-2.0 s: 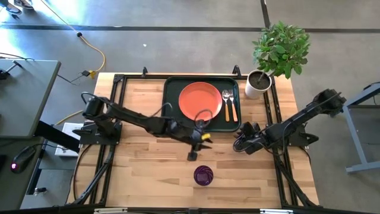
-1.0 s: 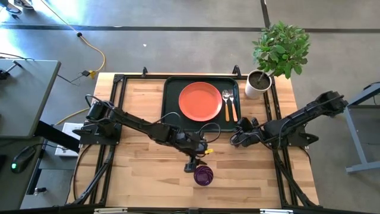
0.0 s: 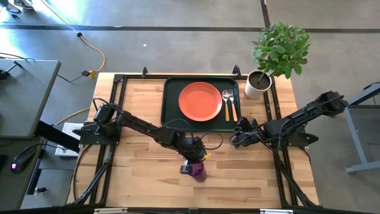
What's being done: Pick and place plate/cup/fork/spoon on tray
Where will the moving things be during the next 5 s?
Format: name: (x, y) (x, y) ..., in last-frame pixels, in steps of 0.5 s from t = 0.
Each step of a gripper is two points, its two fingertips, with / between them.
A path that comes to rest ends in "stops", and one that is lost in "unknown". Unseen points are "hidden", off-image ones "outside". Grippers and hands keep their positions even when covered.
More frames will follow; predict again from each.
purple plastic cup: (198, 171) (188, 120) (178, 91) (173, 83) stops
robot's left gripper: (200, 161)/(200, 162) (189, 120)/(189, 121) (171, 81)/(171, 81) (167, 80)/(167, 80) (168, 78)/(170, 80) (167, 65)/(171, 69) (176, 90)/(178, 94) (176, 102)/(178, 106) (164, 119)/(164, 120) (155, 115)/(155, 115) (158, 113)/(158, 113)
robot's right gripper: (232, 132)/(235, 130) (232, 132)/(234, 130) (230, 130)/(232, 128) (230, 131)/(232, 128) (230, 131)/(232, 129) (226, 130)/(228, 127) (231, 123)/(234, 120) (220, 125)/(223, 122) (218, 141)/(218, 136) (222, 142)/(222, 142) (241, 124)/(241, 124)

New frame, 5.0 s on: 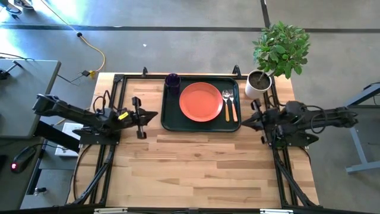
robot's left gripper: (158, 113)/(158, 113) (155, 114)/(155, 114) (154, 116)/(154, 116) (149, 117)/(149, 117) (151, 122)/(151, 122) stops
robot's right gripper: (241, 124)/(241, 124) (240, 128)/(240, 128) stops

